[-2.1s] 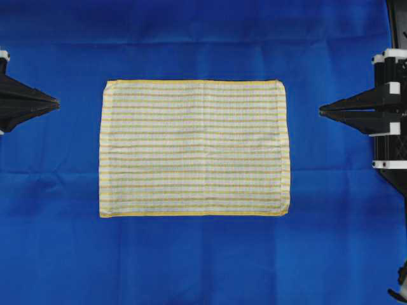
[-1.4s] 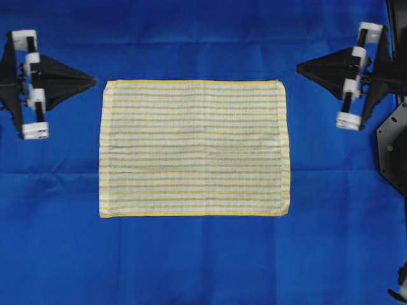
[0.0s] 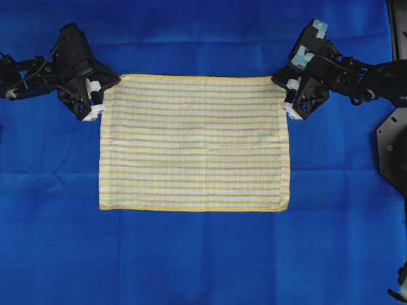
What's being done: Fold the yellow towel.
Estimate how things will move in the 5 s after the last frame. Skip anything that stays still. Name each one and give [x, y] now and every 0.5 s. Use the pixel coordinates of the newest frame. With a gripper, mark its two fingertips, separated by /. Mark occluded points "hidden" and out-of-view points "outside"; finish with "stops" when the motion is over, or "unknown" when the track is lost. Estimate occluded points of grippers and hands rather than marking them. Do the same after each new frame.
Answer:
yellow striped towel: [195, 143] [193, 140] [192, 135] [192, 142] [192, 164] [191, 171] stops
robot's left gripper: [113, 79]/[114, 83] [110, 76]/[112, 80] [108, 67]/[110, 71] [110, 90]/[112, 95] [108, 143]/[108, 148] [102, 173]/[102, 178] [108, 176]/[107, 181] [112, 153]/[111, 184] [111, 130]/[113, 160] [109, 128]/[112, 156] [107, 138]/[108, 141]
robot's right gripper: [274, 79]/[277, 75] [273, 73]/[276, 69] [275, 72]/[278, 67] [274, 90]/[276, 85] [280, 144]/[281, 139] [280, 181]/[280, 175] [279, 186]/[279, 180] [274, 202]/[276, 164] [270, 156]/[280, 124] [270, 156]/[281, 126] [274, 143]/[275, 139]

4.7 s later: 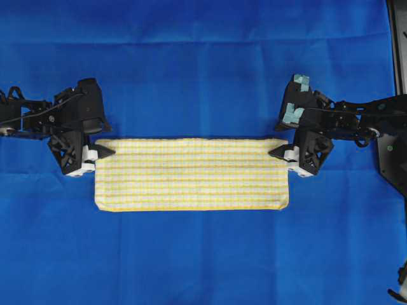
yellow striped towel: [191, 174] [191, 171] [195, 160] [198, 130] [201, 133] [215, 122] [230, 116] [240, 117] [250, 118] [252, 121] [227, 129]
robot's left gripper: [108, 128]/[112, 154] [108, 138]/[108, 141] [113, 129]/[113, 133] [110, 125]/[110, 128] [120, 158]/[120, 162] [166, 193]/[165, 198] [232, 205]/[232, 209] [262, 207]/[261, 211] [281, 212]/[281, 216] [265, 209]/[264, 213] [216, 213]/[216, 217]
robot's right gripper: [269, 154]/[280, 127] [273, 142]/[275, 138] [278, 135]/[279, 131] [290, 130]/[290, 125] [282, 96]/[283, 92] [265, 39]/[268, 35] [237, 16]/[240, 13] [235, 16]/[238, 13] [260, 18]/[263, 14] [249, 26]/[252, 22] [205, 30]/[208, 27]

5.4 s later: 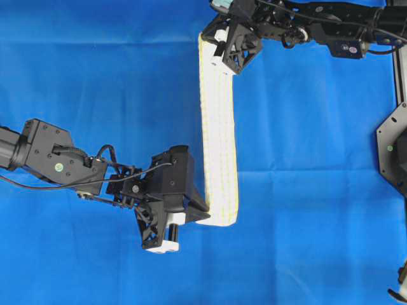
yellow striped towel: [218, 130] [210, 128] [202, 127] [199, 126] [199, 126] [199, 126] [199, 125] [200, 123] [200, 121] [201, 124] [201, 129]
robot's left gripper: [209, 213]/[209, 219] [200, 207]/[198, 234] [181, 153]/[181, 180] [151, 104]/[153, 138] [154, 84]/[159, 118] [159, 33]/[174, 65] [162, 25]/[178, 53] [169, 35]/[171, 39] [169, 32]/[171, 36] [169, 25]/[171, 29] [172, 67]/[173, 71]
robot's right gripper: [202, 32]/[205, 28] [194, 44]/[211, 18] [224, 49]/[239, 24] [257, 85]/[268, 54] [248, 72]/[263, 41] [225, 42]/[246, 17] [221, 49]/[241, 26] [225, 41]/[229, 36] [225, 37]/[230, 33] [226, 30]/[231, 25] [233, 64]/[237, 59]

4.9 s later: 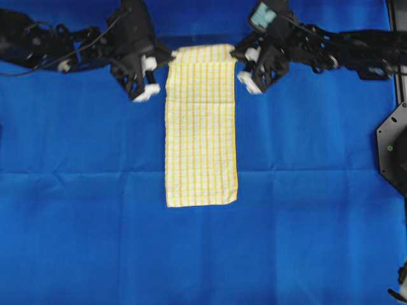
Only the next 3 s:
yellow striped towel: [201, 126] [201, 140] [200, 154] [200, 159] stops
robot's left gripper: [173, 57]/[174, 61] [171, 124]/[172, 128] [169, 179]/[169, 184] [171, 186]/[171, 191] [172, 176]/[170, 201] [138, 157]/[135, 184] [87, 134]/[81, 164]
robot's right gripper: [232, 54]/[236, 50] [236, 117]/[238, 111] [232, 166]/[234, 159] [229, 184]/[230, 177] [227, 203]/[232, 167] [254, 187]/[255, 150] [302, 156]/[300, 117]

